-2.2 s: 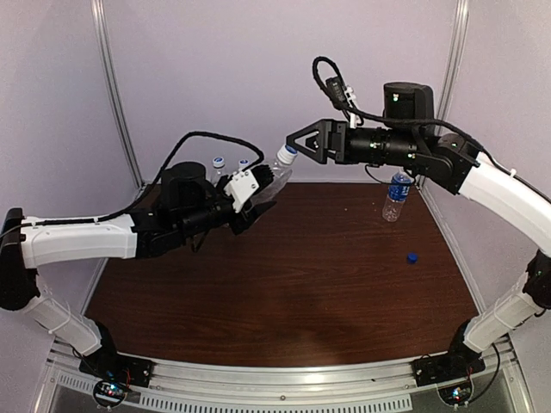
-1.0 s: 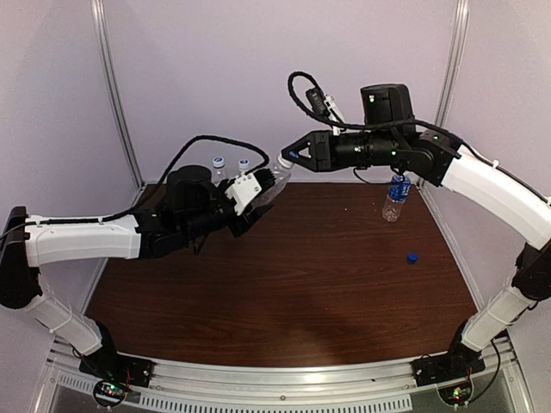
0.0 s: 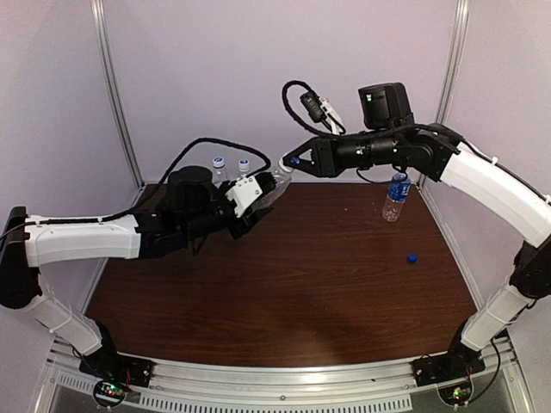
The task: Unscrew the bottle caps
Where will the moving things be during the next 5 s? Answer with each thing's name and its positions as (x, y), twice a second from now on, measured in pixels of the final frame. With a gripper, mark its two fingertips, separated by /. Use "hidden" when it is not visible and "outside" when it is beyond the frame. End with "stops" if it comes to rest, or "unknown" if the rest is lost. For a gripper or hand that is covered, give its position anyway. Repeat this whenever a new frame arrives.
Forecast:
clear unlabeled plastic bottle: (266, 190) (277, 235) (275, 224) (271, 206) (263, 186) (265, 191) (277, 220) (281, 241) (277, 231) (271, 191) (271, 194)
white and blue bottle cap: (288, 163) (311, 215) (306, 200) (296, 178) (285, 156) (288, 161) (308, 196) (317, 225) (311, 210) (295, 159) (295, 164)
left gripper: (275, 179)/(275, 208) (285, 222)/(287, 256) (282, 210)/(284, 243) (277, 192)/(280, 223) (272, 175)/(273, 202) (274, 179)/(275, 207) (284, 206)/(289, 239) (288, 226)/(288, 263) (285, 216)/(286, 252) (278, 177)/(281, 207) (278, 180)/(281, 208)
right gripper: (283, 161)/(287, 155) (311, 224)/(309, 205) (307, 203)/(313, 178) (298, 173)/(310, 148) (283, 148)/(287, 144) (284, 162)/(288, 156) (307, 204)/(308, 186) (318, 237)/(313, 214) (317, 245)/(308, 194) (279, 154)/(287, 149) (289, 166)/(294, 157)

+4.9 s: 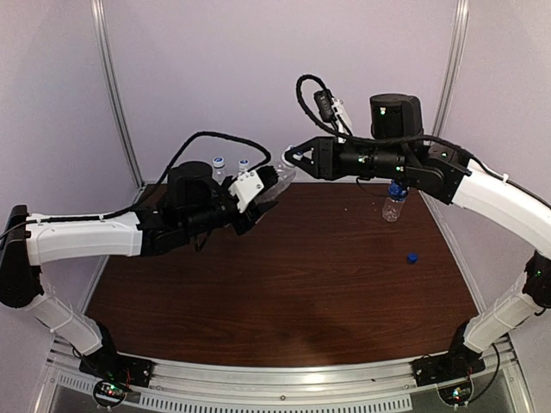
clear unlabeled plastic bottle: (269, 188) (278, 219) (286, 236) (281, 221) (275, 204) (270, 189) (270, 190) (279, 232) (285, 239) stops
white and blue bottle cap: (292, 156) (310, 197) (324, 221) (313, 200) (302, 178) (294, 161) (293, 162) (313, 215) (324, 229) (330, 228) (329, 229)
left gripper: (276, 174)/(279, 202) (286, 205)/(290, 234) (291, 221)/(294, 254) (284, 205)/(288, 237) (277, 190)/(281, 220) (273, 175)/(277, 204) (273, 177)/(277, 206) (283, 217)/(287, 248) (287, 225)/(291, 257) stops
right gripper: (284, 157)/(289, 150) (308, 204)/(311, 187) (325, 232)/(321, 210) (308, 195)/(316, 176) (290, 158)/(310, 142) (287, 158)/(292, 153) (287, 166)/(292, 158) (314, 225)/(314, 205) (325, 240)/(321, 218) (331, 239)/(326, 217) (331, 240)/(325, 218)

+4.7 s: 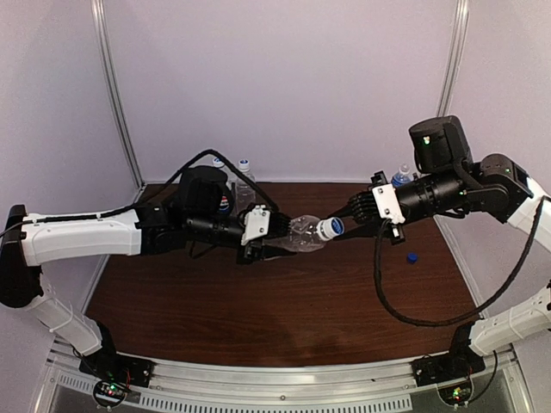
clear unlabeled plastic bottle: (291, 237) (288, 238) (288, 242) (287, 235) (280, 218) (273, 196) (272, 198) (274, 223) (270, 233) (255, 207) (254, 205)
white and blue bottle cap: (332, 228) (327, 229) (327, 231) (321, 215) (310, 193) (298, 165) (296, 169) (317, 189) (338, 206) hidden hidden
left gripper: (289, 223)/(296, 253) (287, 222)/(294, 256) (288, 221)/(297, 260) (285, 213)/(296, 252) (275, 201)/(290, 233) (267, 182)/(283, 209) (267, 186)/(282, 212) (272, 209)/(282, 238) (267, 218)/(276, 250) (246, 194)/(266, 223) (245, 191)/(265, 220)
right gripper: (333, 239)/(328, 217) (329, 240)/(323, 219) (329, 242)/(322, 220) (322, 220)/(321, 187) (304, 170)/(318, 139) (282, 163)/(295, 156) (287, 171)/(295, 160) (312, 196)/(315, 178) (348, 224)/(344, 203) (375, 246)/(369, 230) (378, 265)/(378, 250)

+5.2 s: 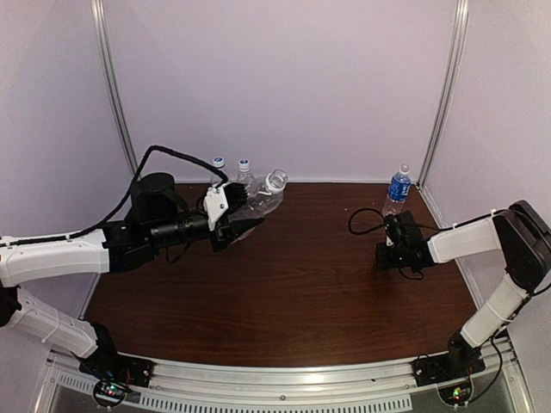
clear unlabeled plastic bottle: (254, 205) (262, 209) (268, 211) (268, 212) (285, 201) (347, 178) (367, 191) stops
left gripper: (245, 191)/(265, 220) (251, 193)/(273, 224) (255, 194)/(280, 227) (254, 193)/(282, 228) (253, 188)/(281, 226) (247, 174)/(270, 214) (239, 173)/(265, 212) (240, 175)/(265, 213) (242, 178)/(266, 217) (211, 165)/(235, 198) (191, 169)/(217, 193)
right gripper: (379, 266)/(379, 250) (351, 214)/(359, 197) (313, 181)/(322, 153) (288, 187)/(293, 162) (288, 175)/(295, 161) (343, 151)/(348, 143) (365, 170)/(363, 161) (367, 174)/(365, 166) (362, 177)/(362, 166) (365, 159)/(361, 146) (371, 139)/(363, 122)

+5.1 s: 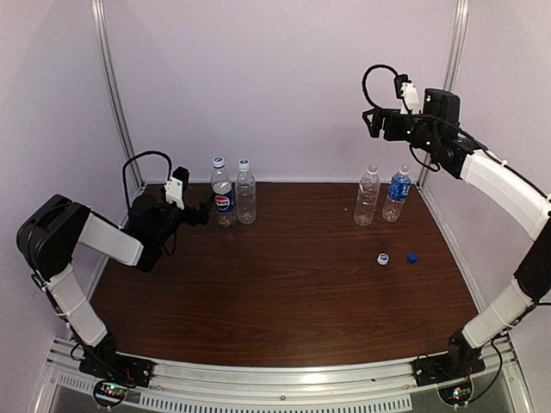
Pepsi bottle: (223, 193) (223, 193) (222, 193) (216, 189) (203, 181) (226, 195) (260, 216) (260, 217) (264, 210) (264, 205) (264, 204)
left gripper: (188, 172)/(215, 194) (201, 159)/(230, 175) (205, 162)/(232, 179) (201, 160)/(226, 178) (187, 153)/(213, 169) (214, 164)/(240, 188) (253, 183)/(277, 216) (253, 183)/(277, 218) (257, 183)/(281, 223) (257, 183)/(280, 220) (257, 183)/(280, 219)
right gripper: (373, 133)/(363, 115) (375, 143)/(364, 125) (374, 145)/(364, 127) (367, 139)/(362, 125) (352, 123)/(360, 118) (304, 147)/(316, 136) (258, 180)/(269, 161) (263, 184)/(265, 173) (266, 173)/(274, 161) (263, 172)/(283, 150) (269, 167)/(286, 151)

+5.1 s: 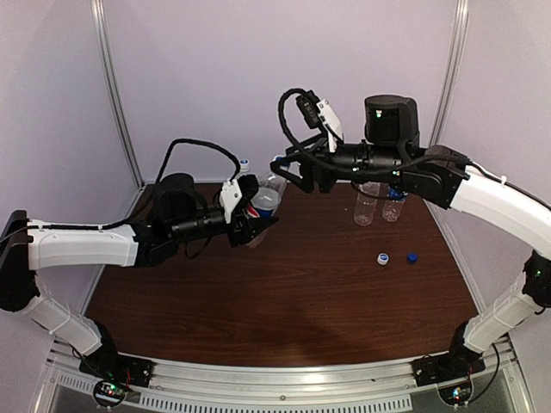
Pepsi bottle: (264, 204) (263, 210) (267, 215) (270, 220) (268, 205) (268, 205) (268, 213) (272, 233) (273, 233) (266, 203) (263, 198)
left gripper: (257, 183)/(280, 219) (258, 188)/(278, 225) (260, 192)/(283, 230) (263, 196)/(287, 236) (261, 182)/(284, 218) (261, 182)/(284, 216) (263, 190)/(285, 227) (267, 208)/(287, 251) (267, 208)/(286, 252) (261, 181)/(281, 214) (260, 176)/(280, 208)
right gripper: (270, 166)/(286, 151) (272, 179)/(281, 165) (272, 190)/(282, 165) (271, 201)/(283, 164) (285, 156)/(303, 143) (278, 163)/(291, 152) (279, 180)/(287, 166) (289, 220)/(288, 189) (298, 233)/(291, 185) (287, 162)/(308, 147) (270, 162)/(290, 153)

